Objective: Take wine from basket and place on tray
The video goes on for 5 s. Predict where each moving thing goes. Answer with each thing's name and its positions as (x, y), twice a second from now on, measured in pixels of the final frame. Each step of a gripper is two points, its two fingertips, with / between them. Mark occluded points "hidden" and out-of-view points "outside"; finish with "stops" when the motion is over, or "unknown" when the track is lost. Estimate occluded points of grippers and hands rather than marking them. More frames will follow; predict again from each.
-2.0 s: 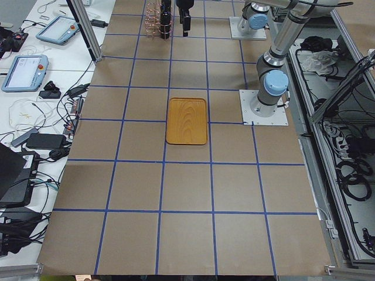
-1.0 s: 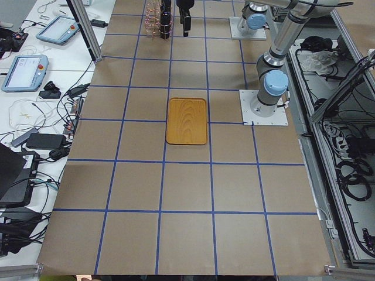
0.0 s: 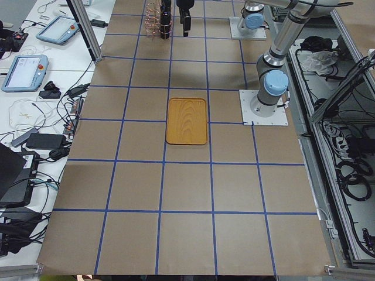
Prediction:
dark wine bottle: (166, 16) (166, 16) (166, 16) (166, 16) (166, 16) (166, 16) (167, 7) (168, 1) hidden hidden (176, 42)
robot's left gripper: (186, 36)/(183, 25) (186, 36)/(183, 25) (186, 36)/(183, 25) (186, 36)/(183, 24) (186, 36)/(183, 24) (186, 36)/(183, 24) (186, 36)/(183, 24) (186, 36)/(183, 25) (186, 37)/(184, 26) (186, 43)/(185, 31) (186, 50)/(185, 37)
robot's right gripper: outside (166, 1)/outside (166, 1)/outside outside (166, 0)/outside (166, 0)/outside outside outside outside (181, 6)/(182, 3) (178, 25)/(179, 21)

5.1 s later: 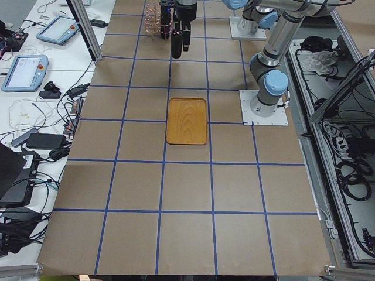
dark wine bottle: (176, 42) (177, 45) (178, 49) stops
robot's left gripper: (186, 51)/(185, 38) (186, 51)/(185, 38) (186, 52)/(185, 38) (186, 51)/(186, 38) (186, 52)/(186, 39) (187, 52)/(186, 39) (187, 52)/(186, 39) (187, 51)/(186, 38) (185, 42)/(182, 29) (185, 35)/(181, 24) (181, 35)/(179, 25)
robot's right gripper: (178, 27)/(179, 24) (180, 34)/(181, 31) (180, 37)/(181, 33) (174, 28)/(177, 19) outside outside outside stops

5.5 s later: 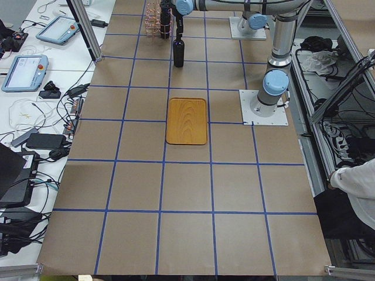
dark wine bottle: (179, 50) (179, 50) (176, 62) (174, 76) (178, 89) (186, 100) (187, 104) (187, 108) stops
robot's left gripper: (181, 37)/(180, 30) (181, 35)/(180, 32) (175, 41)/(175, 37) (172, 59)/(173, 55) (183, 81)/(183, 76) (189, 89)/(188, 84) (186, 94)/(186, 88) (189, 95)/(189, 90) (190, 96)/(189, 83) (194, 71)/(191, 56) (180, 46)/(176, 33)

